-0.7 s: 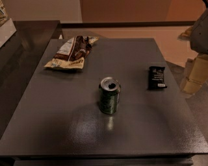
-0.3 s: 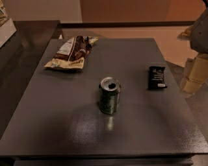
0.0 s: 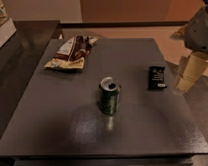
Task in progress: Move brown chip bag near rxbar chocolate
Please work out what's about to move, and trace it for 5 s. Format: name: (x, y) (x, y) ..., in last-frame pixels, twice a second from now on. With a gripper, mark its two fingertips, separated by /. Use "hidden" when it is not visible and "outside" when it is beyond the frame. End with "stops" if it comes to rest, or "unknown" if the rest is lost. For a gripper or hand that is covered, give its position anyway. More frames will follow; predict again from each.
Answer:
robot gripper: (177, 92)/(171, 37) (154, 86)/(151, 36) (133, 79)/(132, 32) (114, 72)/(115, 28) (102, 71)/(104, 30) (92, 73)/(96, 33) (85, 78)/(90, 40) (78, 80)/(84, 44) (72, 80)/(78, 46) (71, 72)/(73, 58) (73, 67)/(74, 61)

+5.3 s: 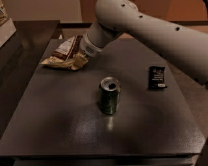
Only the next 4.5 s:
brown chip bag: (69, 53) (78, 50) (86, 46) (99, 44) (111, 43) (120, 46) (126, 48) (130, 51) (130, 55) (130, 56)
robot gripper: (74, 65)/(75, 61) (86, 58)/(87, 54) (98, 51)/(98, 47) (112, 48)/(112, 44) (125, 47)/(124, 43) (135, 51)/(134, 46) (143, 53)/(142, 48) (148, 54)/(147, 47) (148, 58)/(151, 44) (149, 63)/(155, 38)

